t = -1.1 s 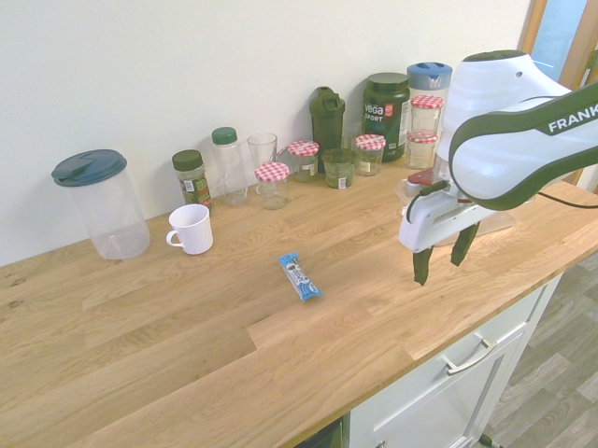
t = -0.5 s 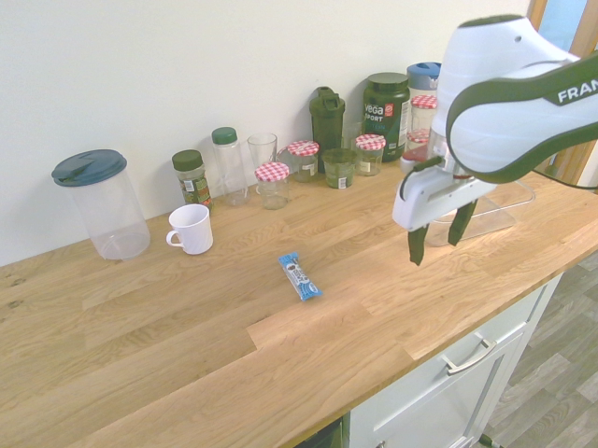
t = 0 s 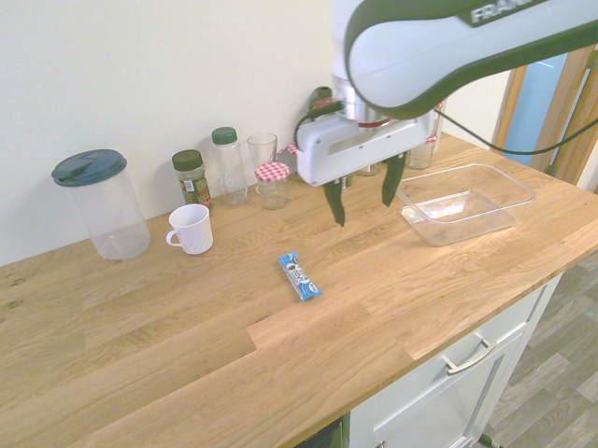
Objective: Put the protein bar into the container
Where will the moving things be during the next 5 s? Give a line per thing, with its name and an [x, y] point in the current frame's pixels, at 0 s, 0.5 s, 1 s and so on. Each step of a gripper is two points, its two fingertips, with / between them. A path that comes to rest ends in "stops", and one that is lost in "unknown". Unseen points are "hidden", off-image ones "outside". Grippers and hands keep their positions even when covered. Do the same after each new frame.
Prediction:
blue and white protein bar: [299, 277] [299, 277] [299, 277] [299, 277] [299, 277] [300, 277] [301, 275] [318, 224] [399, 190] [441, 182] [468, 180]
robot gripper: [342, 226]/[387, 206] [280, 250]/[325, 233] [276, 272]/[318, 256] [276, 284]/[318, 268] [279, 289]/[314, 274] [285, 287]/[309, 276] [292, 282]/[305, 276] [309, 230]/[320, 224] [389, 194]/[401, 190] [432, 186]/[442, 183] [460, 184]/[469, 181]

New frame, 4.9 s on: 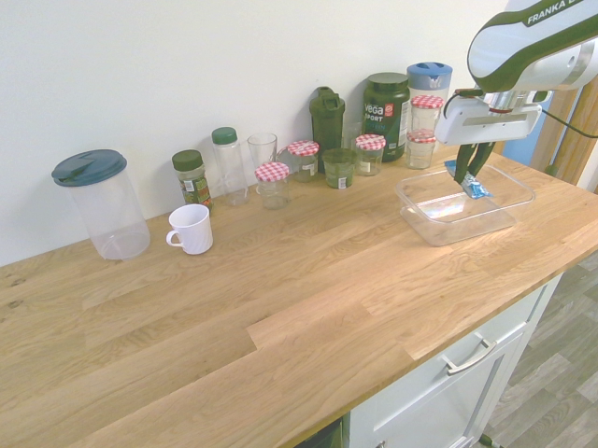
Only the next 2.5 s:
blue and white protein bar: [467, 179] [470, 181] [468, 187] [465, 194] [462, 201] [459, 206]
robot gripper: [459, 184]/[468, 180] [462, 186]/[472, 182] [461, 191]/[470, 188] [459, 198]/[468, 195] [455, 200]/[467, 198] [450, 202]/[465, 200]

